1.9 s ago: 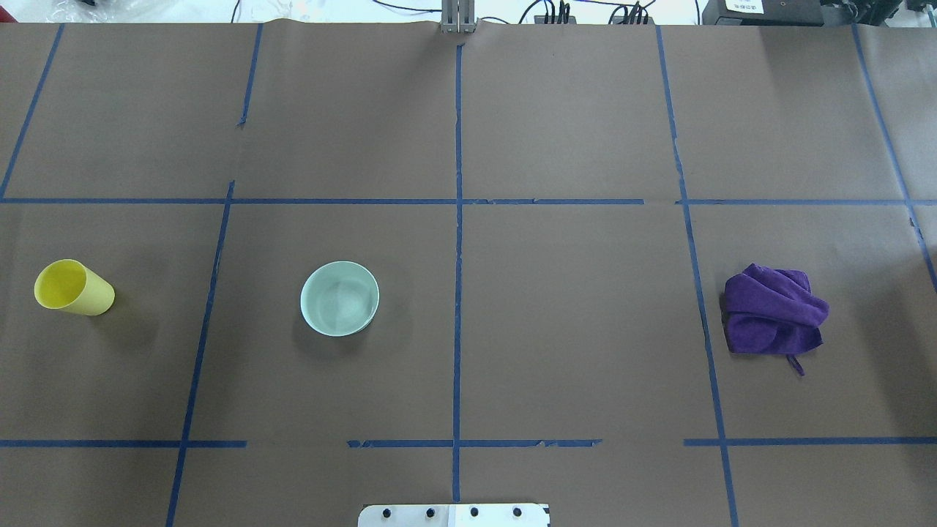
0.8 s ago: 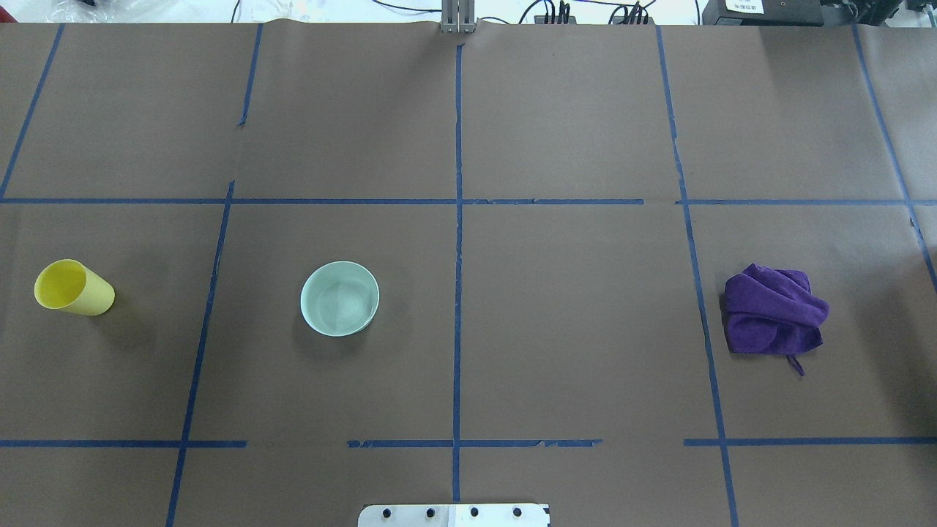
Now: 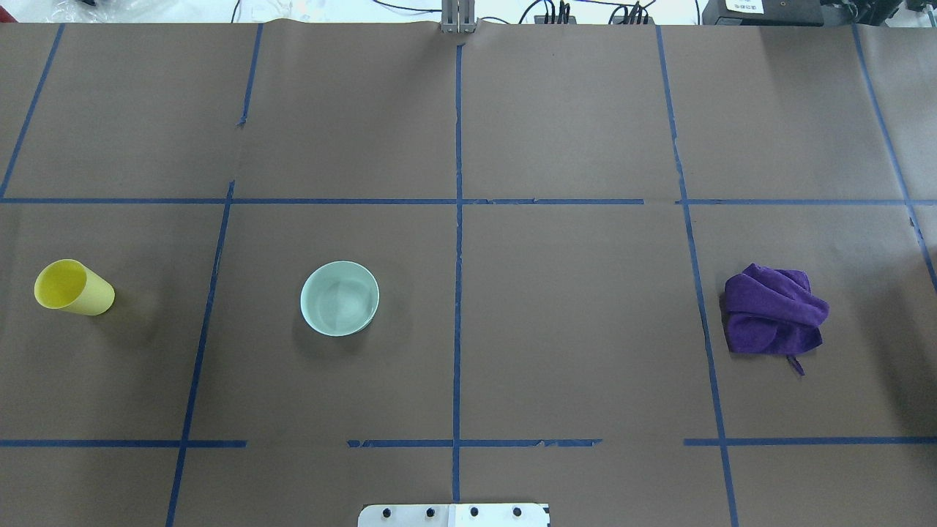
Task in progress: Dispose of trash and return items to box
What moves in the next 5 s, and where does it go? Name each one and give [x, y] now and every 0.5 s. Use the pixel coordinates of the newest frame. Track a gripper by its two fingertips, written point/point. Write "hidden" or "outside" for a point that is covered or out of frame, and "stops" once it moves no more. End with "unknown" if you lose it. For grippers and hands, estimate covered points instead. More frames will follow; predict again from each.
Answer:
yellow cup: [73, 288] [73, 288] [73, 288] [73, 289] [55, 294] [31, 299] hidden hidden hidden hidden hidden
robot's left gripper: outside outside/[32, 222] [15, 263]/[52, 270] [33, 281]/[53, 285] [48, 285]/[49, 286] outside outside outside outside outside outside

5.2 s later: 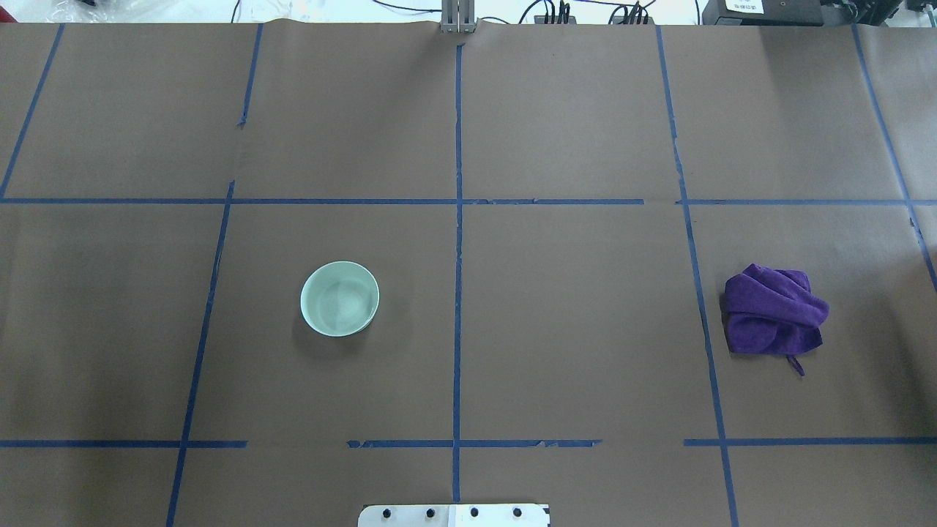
purple cloth: [773, 312] [773, 312] [773, 312] [773, 313] [802, 288] [842, 252] hidden hidden hidden hidden hidden
robot's left gripper: outside outside outside outside outside outside outside outside outside outside/[43, 116] [162, 178]/[205, 174]
robot's right gripper: outside [853, 235]/[898, 217] [773, 290]/[817, 274] [742, 317]/[778, 301] [773, 295]/[777, 292] [853, 245]/[857, 243] outside outside outside outside outside

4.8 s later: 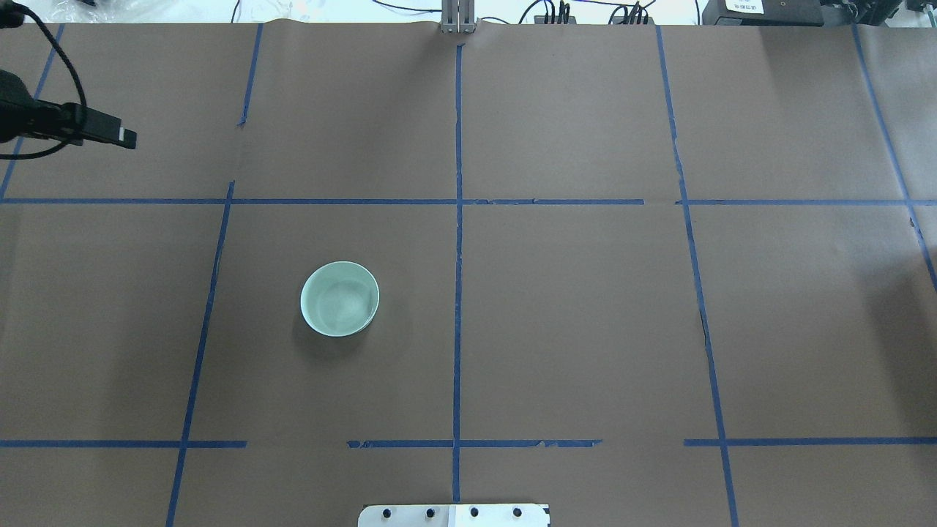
pale green bowl: [340, 299] [340, 299] [340, 299] [340, 299] [326, 281] [186, 204] hidden hidden hidden hidden hidden
robot's left gripper: [81, 136]/[132, 141] [223, 230]/[262, 222] [276, 292]/[314, 282] [302, 313]/[322, 308] [299, 292]/[300, 291] [189, 200]/[191, 200] outside outside outside outside outside

